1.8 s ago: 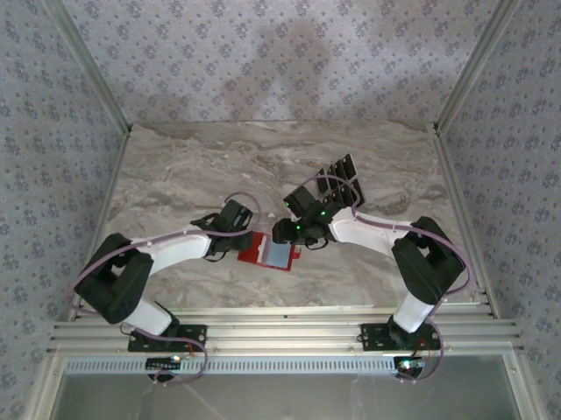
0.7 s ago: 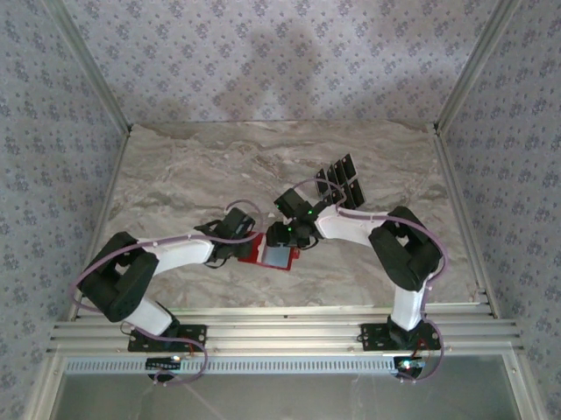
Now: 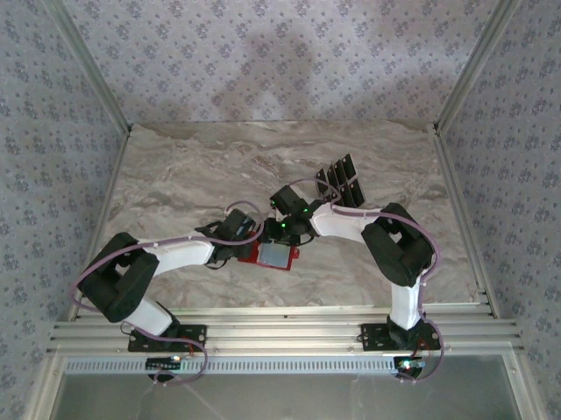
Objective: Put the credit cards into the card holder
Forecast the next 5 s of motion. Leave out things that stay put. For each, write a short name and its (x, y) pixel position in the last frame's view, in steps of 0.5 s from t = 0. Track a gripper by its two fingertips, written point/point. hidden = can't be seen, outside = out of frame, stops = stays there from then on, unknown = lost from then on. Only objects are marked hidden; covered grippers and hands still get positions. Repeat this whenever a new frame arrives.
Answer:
robot's left gripper: (230, 242)/(246, 245) (230, 243)/(246, 245) (224, 246)/(241, 248) (218, 243)/(237, 244) (221, 249)/(240, 250) (222, 240)/(242, 240) (215, 230)/(240, 230) stops
robot's right gripper: (260, 240)/(275, 242) (254, 236)/(269, 238) (249, 234)/(263, 237) (243, 230)/(257, 233) (251, 237)/(265, 240) (268, 207)/(283, 208) (312, 200)/(327, 198) (316, 201)/(330, 199) (319, 199)/(333, 197) (322, 202)/(334, 200) (323, 207)/(334, 205)

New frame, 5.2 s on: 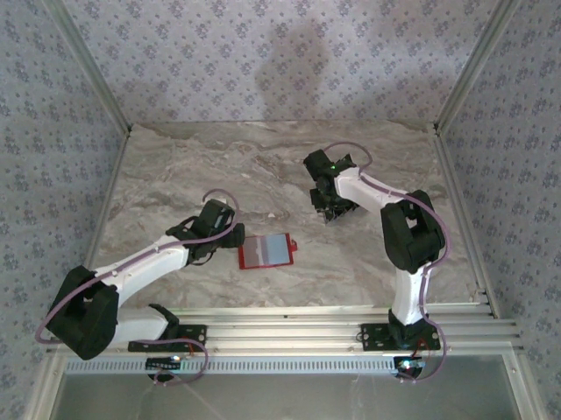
black credit card: (328, 208) (328, 208) (326, 203) (324, 197) (320, 195) (309, 196) (295, 203) (275, 232) (272, 239) (271, 241) (270, 243)
robot's left gripper: (212, 231)/(238, 231) (213, 231)/(238, 231) (213, 231)/(239, 231) (214, 231)/(239, 230) (214, 231)/(240, 231) (215, 232)/(240, 231) (214, 236)/(240, 237) (224, 243)/(249, 248) (217, 246)/(243, 251) (214, 249)/(239, 253) (220, 245)/(246, 249)
robot's right gripper: (324, 207)/(333, 205) (325, 207)/(332, 206) (327, 206)/(332, 205) (327, 206)/(330, 205) (328, 204)/(328, 204) (327, 189)/(327, 189) (295, 205)/(295, 205) (280, 229)/(281, 229) (276, 235)/(276, 235) (275, 239)/(275, 239) (274, 241)/(275, 241)

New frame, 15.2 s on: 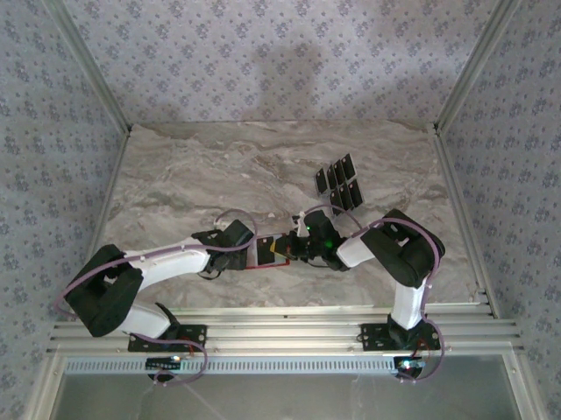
black credit card: (266, 250) (265, 250) (262, 250) (259, 249) (259, 249) (259, 249) (259, 249) (253, 251) stops
robot's left gripper: (212, 255)/(237, 257) (212, 255)/(237, 257) (212, 255)/(237, 257) (212, 255)/(237, 257) (208, 249)/(234, 250) (204, 246)/(229, 245) (203, 253)/(228, 252) stops
robot's right gripper: (273, 249)/(273, 249) (271, 249)/(271, 249) (269, 248)/(269, 248) (264, 248)/(265, 248) (265, 242)/(276, 246) (268, 239)/(270, 238) (271, 246)/(272, 245) (263, 247)/(264, 247) (259, 250)/(261, 250) (273, 249)/(275, 248) (265, 244)/(266, 244)

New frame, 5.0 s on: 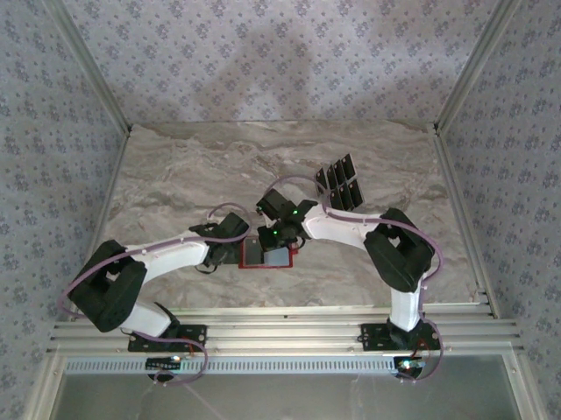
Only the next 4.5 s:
robot's left gripper: (205, 252)/(230, 252) (206, 253)/(231, 252) (207, 253)/(231, 252) (207, 253)/(232, 252) (206, 253)/(231, 252) (200, 241)/(228, 238) (203, 242)/(230, 240) (206, 246)/(233, 245) (210, 251)/(236, 251) (212, 251)/(238, 251)
robot's right gripper: (265, 244)/(267, 244) (267, 250)/(268, 250) (263, 249)/(264, 249) (259, 249)/(260, 249) (257, 249)/(259, 249) (264, 234)/(276, 232) (273, 259)/(288, 258) (264, 248)/(278, 246) (265, 247)/(279, 245) (258, 249)/(272, 247)

